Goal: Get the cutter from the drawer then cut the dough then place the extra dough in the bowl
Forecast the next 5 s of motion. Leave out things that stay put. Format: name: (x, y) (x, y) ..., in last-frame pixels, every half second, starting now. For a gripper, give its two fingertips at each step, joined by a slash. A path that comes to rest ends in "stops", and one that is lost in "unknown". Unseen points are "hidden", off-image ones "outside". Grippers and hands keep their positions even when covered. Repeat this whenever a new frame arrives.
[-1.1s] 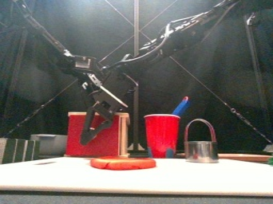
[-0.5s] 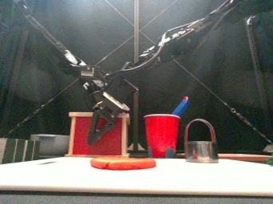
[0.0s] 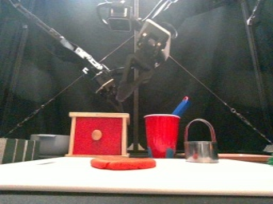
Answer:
round metal cutter with handle: (201, 146) (201, 146) (201, 146) (201, 146) (167, 139) (132, 133) (124, 136) (123, 138) stops
robot's left gripper: (121, 105)/(122, 105) (113, 62)/(114, 59) (103, 62)/(104, 57) (100, 67)/(100, 62) (91, 72)/(91, 67) (84, 76)/(84, 72) (83, 78)/(83, 74) (82, 79)/(82, 75) (80, 65)/(72, 49) (99, 70)/(89, 51) (106, 98)/(100, 87)
robot's right gripper: (120, 92)/(120, 92) (178, 88)/(177, 90) (199, 103)/(189, 108) (198, 124)/(193, 125) (157, 93)/(155, 97) (125, 99)/(125, 104) (125, 108)/(125, 111) (120, 106)/(123, 113) (139, 46)/(133, 67) (151, 76)/(145, 90) (149, 90)/(142, 103)

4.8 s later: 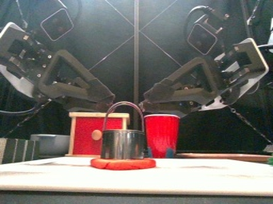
round metal cutter with handle: (123, 138) (123, 138) (122, 138) (120, 139) (120, 141) (120, 144) (121, 145) (120, 145) (115, 142) (111, 142) (111, 142)
flat red dough: (123, 163) (123, 163) (123, 163) (123, 163) (123, 164) (123, 165) (124, 165) (123, 166) (117, 165) (113, 164) (113, 164)
robot's left gripper: (105, 92)/(100, 79) (105, 102)/(99, 91) (106, 106)/(102, 98) (104, 110)/(99, 103) (100, 115)/(96, 111) (91, 136)/(84, 134) (89, 141)/(83, 139) (89, 141)/(82, 139) (105, 124)/(95, 115) (108, 109)/(99, 97) (85, 104)/(69, 90)
robot's right gripper: (157, 84)/(149, 99) (144, 98)/(138, 109) (141, 104)/(137, 115) (143, 105)/(139, 112) (149, 126)/(146, 131) (148, 130)/(146, 133) (149, 136)/(147, 138) (146, 135)/(144, 137) (138, 117)/(132, 126) (137, 99)/(130, 111) (131, 103)/(127, 114)

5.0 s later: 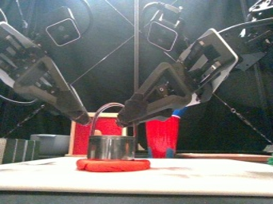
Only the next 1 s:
robot's left gripper: (85, 104)/(69, 90) (86, 115)/(72, 107) (84, 122)/(73, 120)
robot's right gripper: (131, 103)/(127, 114) (120, 91)/(119, 110) (115, 86)/(118, 107)

